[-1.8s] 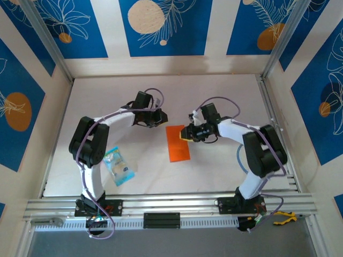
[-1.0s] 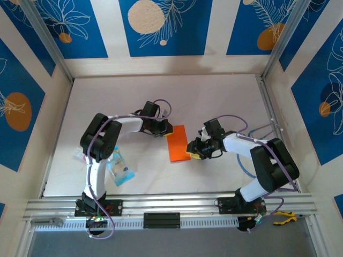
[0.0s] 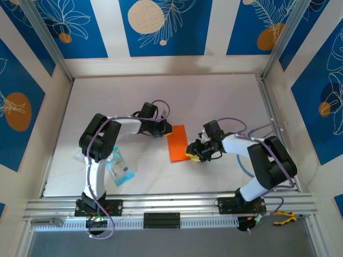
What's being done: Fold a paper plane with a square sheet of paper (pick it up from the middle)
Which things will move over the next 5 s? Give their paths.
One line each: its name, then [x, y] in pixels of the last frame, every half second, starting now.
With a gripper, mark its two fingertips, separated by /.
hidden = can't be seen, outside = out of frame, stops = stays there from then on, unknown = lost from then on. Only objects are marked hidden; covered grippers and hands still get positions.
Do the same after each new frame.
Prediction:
robot's left gripper: [171, 133]/[172, 132] [171, 133]/[172, 132] [171, 133]/[173, 132] [172, 133]/[174, 132] [172, 133]/[174, 132] [172, 133]/[174, 132] [172, 133]/[174, 132] [172, 133]/[174, 132] [172, 133]/[174, 132] [171, 126]/[175, 124] [176, 143]/[181, 148]
robot's right gripper: [187, 154]/[192, 157] [187, 154]/[192, 158] [186, 153]/[191, 156] [185, 148]/[189, 152] [188, 150]/[193, 153] [185, 153]/[189, 156] [184, 149]/[187, 152] [183, 146]/[187, 149] [184, 145]/[186, 147] stops

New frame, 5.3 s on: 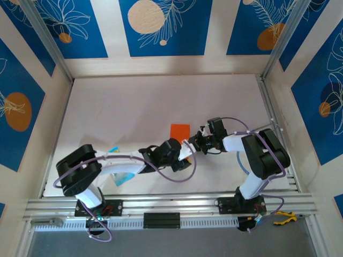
robot's left gripper: [184, 152]/[189, 160] [186, 150]/[190, 159] [186, 152]/[187, 155] [187, 154]/[187, 154] [184, 148]/[184, 148] [185, 147]/[185, 148] [184, 149]/[184, 149] [184, 149]/[184, 149] [182, 147]/[182, 148] [181, 145]/[181, 145] [180, 144]/[181, 144]
robot's right gripper: [186, 145]/[187, 145] [187, 145]/[187, 145] [188, 145]/[188, 145] [190, 139]/[191, 141] [200, 140]/[202, 143] [196, 150]/[196, 150] [191, 156]/[191, 156] [188, 156]/[188, 156] [189, 156]/[189, 156] [192, 155]/[192, 155] [193, 154]/[193, 154]

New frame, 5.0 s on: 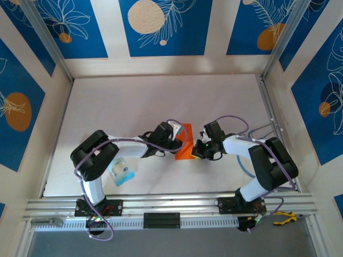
robot's right gripper: [193, 154]/[193, 154] [194, 154]/[194, 154] [194, 154]/[194, 154] [194, 154]/[194, 154] [194, 154]/[194, 154] [194, 151]/[194, 151] [184, 144]/[184, 144] [183, 144]/[183, 144] [185, 145]/[185, 145] [188, 142]/[188, 142] [190, 137]/[190, 137]

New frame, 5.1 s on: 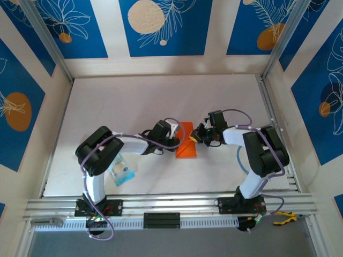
robot's left gripper: [178, 143]/[178, 143] [178, 143]/[178, 143] [178, 143]/[178, 143] [178, 143]/[178, 143] [178, 143]/[178, 143] [177, 143]/[178, 143] [176, 139]/[177, 139] [182, 149]/[183, 149] [186, 150]/[186, 150] [183, 153]/[183, 153] [182, 154]/[182, 154]
robot's right gripper: [191, 137]/[191, 137] [194, 139]/[194, 139] [188, 138]/[188, 138] [187, 141]/[187, 141] stops

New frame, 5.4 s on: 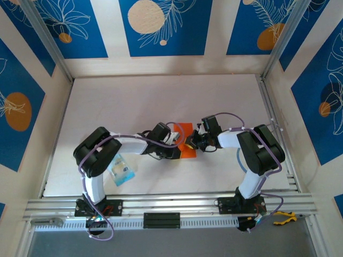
robot's left gripper: [180, 157]/[181, 157] [181, 152]/[182, 152] [182, 153]/[183, 153] [178, 157]/[179, 157] [180, 149]/[181, 149] [180, 151]/[181, 151] [180, 151]/[180, 151] [179, 151]/[180, 151] [179, 152]/[179, 152] [178, 152]/[179, 152] [186, 145]/[186, 145]
robot's right gripper: [186, 144]/[186, 144] [186, 143]/[186, 143] [186, 143]/[186, 143] [186, 144]/[186, 144] [186, 144]/[186, 144] [187, 144]/[187, 144] [183, 146]/[183, 146] [191, 141]/[191, 141] [192, 137]/[192, 137] [189, 142]/[189, 142] [189, 142]/[189, 142]

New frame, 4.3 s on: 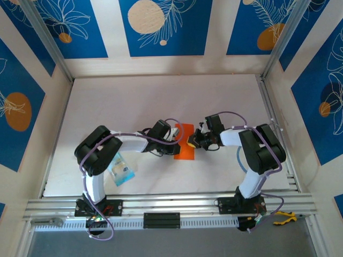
robot's left gripper: [179, 152]/[179, 152] [183, 148]/[183, 148] [186, 148]/[186, 148] [186, 149]/[187, 149] [183, 152]/[183, 152] [177, 157]/[177, 157] [179, 146]/[180, 146] [179, 147]/[179, 147] [176, 150]/[177, 150] stops
robot's right gripper: [188, 143]/[188, 143] [189, 142]/[189, 142] [189, 142]/[189, 142] [189, 142]/[189, 142] [189, 143]/[189, 143] [189, 143]/[189, 143] [190, 141]/[190, 142] [194, 151]/[198, 153] [194, 156]/[198, 159] [192, 155]/[196, 158] [188, 156]/[192, 159]

